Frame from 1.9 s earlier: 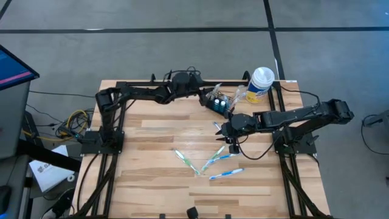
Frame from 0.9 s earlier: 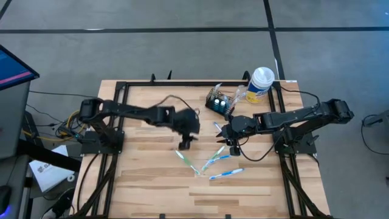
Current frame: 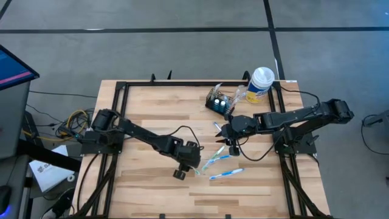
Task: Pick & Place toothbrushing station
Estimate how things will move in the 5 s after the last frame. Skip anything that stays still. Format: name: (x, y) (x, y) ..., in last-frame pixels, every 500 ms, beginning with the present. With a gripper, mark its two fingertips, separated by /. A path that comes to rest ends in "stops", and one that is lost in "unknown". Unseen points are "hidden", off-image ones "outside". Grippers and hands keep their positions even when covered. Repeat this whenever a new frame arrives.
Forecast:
green wrapped toothbrush: (187, 162) (188, 163) (190, 164) (193, 161) (199, 151) (203, 139) (207, 127) (209, 107) (209, 96) (209, 92) (211, 88)
robot's left gripper: (194, 164)/(192, 168) (194, 168)/(192, 173) (195, 170)/(194, 172) (196, 166)/(196, 166) (201, 156)/(201, 156) (206, 144)/(206, 144) (211, 127)/(211, 127) (212, 106)/(212, 106) (209, 92)/(209, 92) (211, 84)/(211, 84) (213, 81)/(213, 81)

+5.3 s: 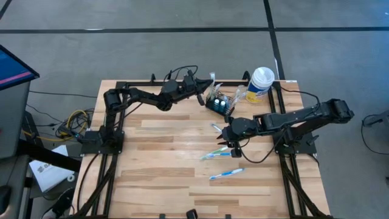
robot's left gripper: (213, 81)/(213, 81) (213, 81)/(213, 81) (213, 83)/(213, 83) (214, 85)/(214, 86) (210, 88)/(211, 91) (208, 91)/(210, 95) (204, 93)/(206, 97) (195, 102)/(196, 106) (195, 109)/(195, 114) stops
robot's right gripper: (218, 144)/(217, 139) (217, 141)/(217, 137) (217, 141)/(217, 137) (217, 141)/(217, 137) (218, 142)/(218, 137) (218, 140)/(218, 136) (224, 139)/(224, 136) (231, 142)/(232, 138) stops

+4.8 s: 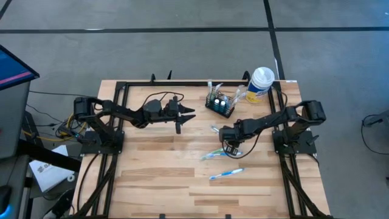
blue wrapped toothbrush: (224, 135) (224, 136) (217, 133) (216, 134) (212, 136) (208, 140) (202, 142) (200, 141) (201, 138) (204, 130) (208, 123)
robot's left gripper: (195, 111)/(196, 115) (195, 112)/(196, 117) (200, 122)/(200, 126) (202, 126)/(203, 129) (200, 131)/(200, 134) (197, 136)/(198, 138) (195, 143)/(195, 145) (192, 148)/(192, 149) (194, 144)/(194, 144) (200, 134)/(200, 134) (202, 129)/(202, 129)
robot's right gripper: (232, 141)/(233, 138) (233, 138)/(233, 138) (226, 134)/(226, 134) (224, 134)/(224, 134) (222, 135)/(222, 135) (217, 138)/(217, 138) (210, 138)/(210, 138) (209, 138)/(209, 138) (210, 142)/(210, 138) (213, 139)/(214, 133) (217, 132)/(218, 126)

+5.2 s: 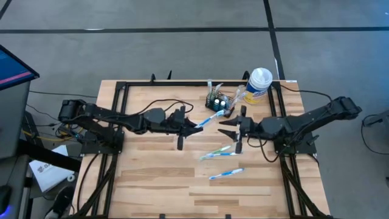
blue wrapped toothbrush: (209, 120) (211, 122) (210, 123) (211, 124) (211, 125) (213, 125) (217, 121) (220, 109) (219, 100) (217, 93) (216, 87)
robot's right gripper: (218, 129)/(219, 123) (216, 127)/(216, 121) (216, 125)/(216, 119) (216, 125)/(216, 119) (212, 124)/(212, 122) (212, 125)/(212, 125) (217, 120)/(217, 120) (221, 106)/(221, 106) (220, 89)/(220, 89) (219, 80)/(219, 80) (219, 79)/(219, 79)

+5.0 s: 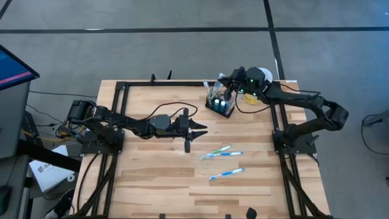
robot's right gripper: (219, 79)/(219, 79) (216, 81)/(217, 81) (215, 84)/(217, 80) (213, 85)/(216, 79) (222, 105)/(223, 100) (230, 140)/(229, 136) (238, 154)/(237, 150) (239, 156)/(239, 152) (240, 156)/(240, 153) (238, 154)/(238, 154) (239, 148)/(239, 148)

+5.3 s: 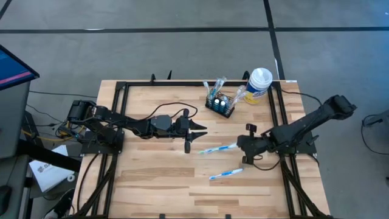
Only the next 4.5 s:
blue wrapped toothbrush: (223, 148) (223, 150) (223, 152) (224, 155) (225, 148) (225, 138) (223, 131) (221, 128) (219, 125) (219, 125)
robot's left gripper: (207, 128)/(207, 132) (207, 129)/(207, 132) (207, 129)/(207, 132) (207, 128)/(207, 132) (207, 129)/(207, 132) (207, 129)/(207, 132) (208, 126)/(208, 130) (208, 123)/(208, 130) (207, 118)/(208, 127) (215, 119)/(215, 128)
robot's right gripper: (237, 144)/(237, 144) (237, 153)/(237, 152) (235, 156)/(235, 149) (236, 155)/(236, 155) (235, 151)/(235, 151) (235, 140)/(235, 140) (229, 135)/(229, 134) (226, 132)/(226, 132) (225, 129)/(225, 129) (224, 129)/(224, 129)

